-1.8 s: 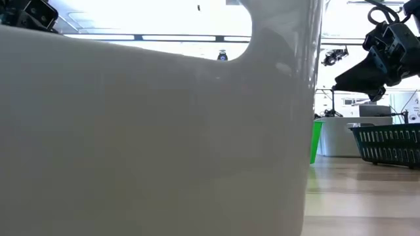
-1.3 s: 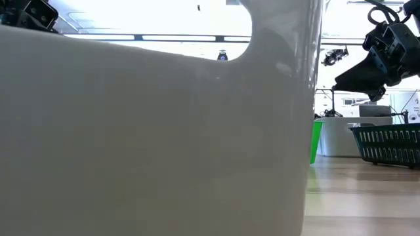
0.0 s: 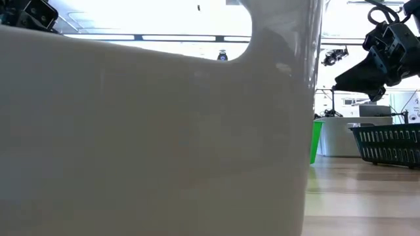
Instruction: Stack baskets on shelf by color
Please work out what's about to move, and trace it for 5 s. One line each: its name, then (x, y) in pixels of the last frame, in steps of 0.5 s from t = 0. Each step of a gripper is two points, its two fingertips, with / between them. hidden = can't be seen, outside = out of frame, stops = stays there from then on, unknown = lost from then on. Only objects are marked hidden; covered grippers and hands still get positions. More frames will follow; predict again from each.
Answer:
robot's left gripper: (89, 53)/(79, 47) (89, 53)/(79, 47) (89, 53)/(79, 47) (89, 53)/(79, 47) (89, 53)/(79, 46) (90, 48)/(80, 41) (90, 45)/(81, 37) stops
robot's right gripper: (334, 82)/(332, 88) (333, 81)/(332, 88) (325, 52)/(325, 61) (325, 33)/(326, 42) (335, 48)/(339, 53) (351, 76)/(353, 78) (355, 95)/(357, 96) (355, 98)/(355, 98) (360, 98)/(357, 99) (362, 111)/(357, 111) (365, 132)/(361, 129)

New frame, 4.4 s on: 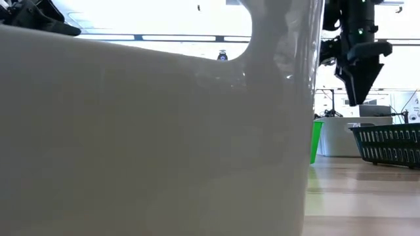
white plastic bin: (354, 137) (354, 137) (356, 134) (361, 127) (355, 100) (342, 60) hidden hidden hidden hidden hidden
robot's right gripper: (359, 106)/(354, 106) (366, 131)/(361, 129) (368, 144)/(363, 140) (371, 142)/(371, 141) (357, 97)/(357, 97) (338, 55)/(338, 55) (308, 35)/(308, 35) (290, 50)/(290, 50) (282, 62)/(282, 62) (280, 72)/(280, 72) (275, 78)/(275, 78)

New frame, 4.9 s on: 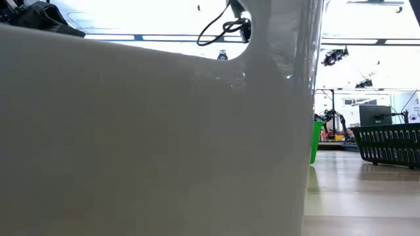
robot's left gripper: (92, 50)/(85, 39) (92, 50)/(85, 38) (92, 49)/(85, 38) (94, 42)/(87, 30) (97, 15)/(90, 2) (87, 29)/(78, 16) (38, 61)/(17, 45) (4, 88)/outside outside outside (37, 72)/(36, 72)
robot's right gripper: (275, 77)/(275, 77) (274, 78)/(274, 78) (274, 76)/(273, 76) (269, 51)/(270, 51) (269, 32)/(271, 33) (268, 21)/(270, 22) (268, 27)/(270, 27) (272, 25)/(274, 25) stops

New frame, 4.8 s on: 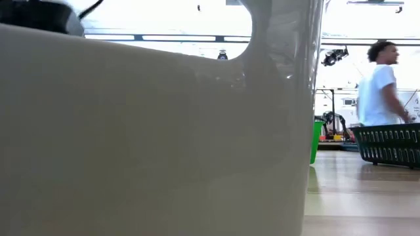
black slotted basket: hidden hidden hidden (168, 25) (172, 56) (172, 68) hidden hidden hidden hidden hidden
robot's left gripper: (3, 113)/(2, 112) (84, 33)/(83, 33) (146, 11)/(146, 11) (164, 24)/(164, 24) (168, 53)/(168, 53) (166, 72)/(166, 72) (163, 78)/(162, 79) (166, 77)/(165, 78) (168, 58)/(168, 58) (158, 35)/(157, 32) (137, 31)/(135, 25)
robot's right gripper: (272, 24)/(274, 25) (271, 23)/(274, 24) (271, 23)/(273, 24) (270, 23)/(273, 24) (270, 23)/(273, 24) (270, 23)/(273, 24) (270, 23)/(273, 24) (270, 23)/(273, 24) (271, 22)/(274, 24) (276, 16)/(278, 20) (277, 27)/(278, 34)

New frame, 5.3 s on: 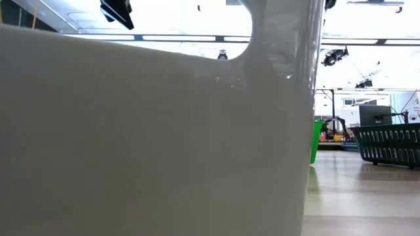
green slotted basket: (302, 142) (302, 142) (302, 142) (302, 142) (293, 125) (286, 88) (245, 31) (219, 14) (215, 23) (214, 60) hidden
robot's right gripper: (287, 56)/(287, 61) (286, 92)/(283, 95) (283, 110)/(280, 112) (295, 138)/(292, 139) (289, 128)/(289, 128) (294, 84)/(294, 84) (269, 8)/(269, 8) outside (222, 18)/(222, 18) (225, 60)/(225, 60) (225, 74)/(225, 74)

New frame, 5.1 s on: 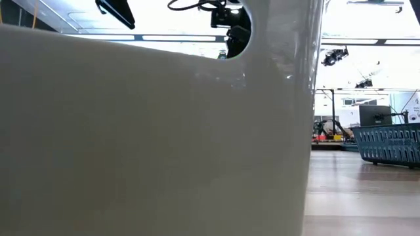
robot's left gripper: (133, 28)/(133, 25) (130, 28)/(131, 23) (116, 43)/(121, 40) (91, 52)/(99, 52) (78, 84)/(88, 86) (71, 109)/(82, 110) (64, 122)/(75, 123) (75, 124)/(76, 124) (80, 93)/(80, 93) (57, 52)/(57, 52) (65, 34)/(65, 34)
robot's right gripper: (224, 74)/(224, 74) (225, 75)/(225, 75) (222, 67)/(223, 67) (213, 40)/(214, 40) (215, 38)/(214, 38) (216, 41)/(216, 41) (217, 42)/(217, 42) (217, 42)/(217, 42) (213, 34)/(213, 35) (207, 15)/(208, 18) outside

